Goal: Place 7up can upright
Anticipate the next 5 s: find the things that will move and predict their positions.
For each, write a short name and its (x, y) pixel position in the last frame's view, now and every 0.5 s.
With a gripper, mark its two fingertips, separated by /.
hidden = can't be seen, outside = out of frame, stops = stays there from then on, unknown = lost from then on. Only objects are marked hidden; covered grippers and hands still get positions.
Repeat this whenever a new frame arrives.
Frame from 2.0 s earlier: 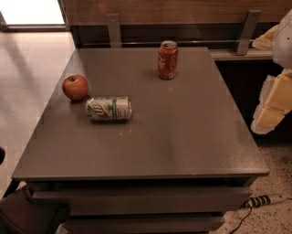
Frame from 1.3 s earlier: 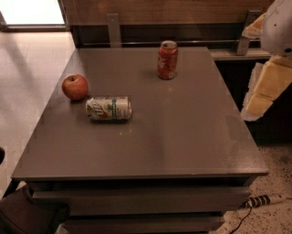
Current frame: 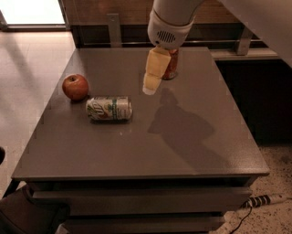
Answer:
robot gripper with yellow fingers: (148, 92)/(155, 38) (134, 103)/(141, 48) (129, 106)/(136, 52) (121, 104)/(127, 53) (114, 105)/(119, 57) (109, 114)/(114, 66) (103, 125)/(109, 76) (98, 132)/(103, 88) (99, 129)/(102, 102) stops

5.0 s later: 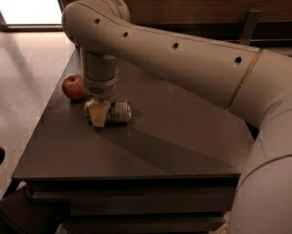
silver and green 7up can: (108, 112) (110, 93) (112, 76) (108, 80) (102, 90) (105, 89) (108, 87) (114, 94) (119, 97) stops
robot gripper with yellow fingers: (99, 128)/(102, 104) (100, 111)/(103, 87) (100, 93)/(105, 69) (94, 95)/(99, 69) (85, 101)/(94, 73) (88, 97)/(97, 72) (91, 92)/(99, 71) (98, 95)/(105, 77) (103, 97)/(110, 80) (103, 97)/(110, 80) (100, 101)/(109, 79)

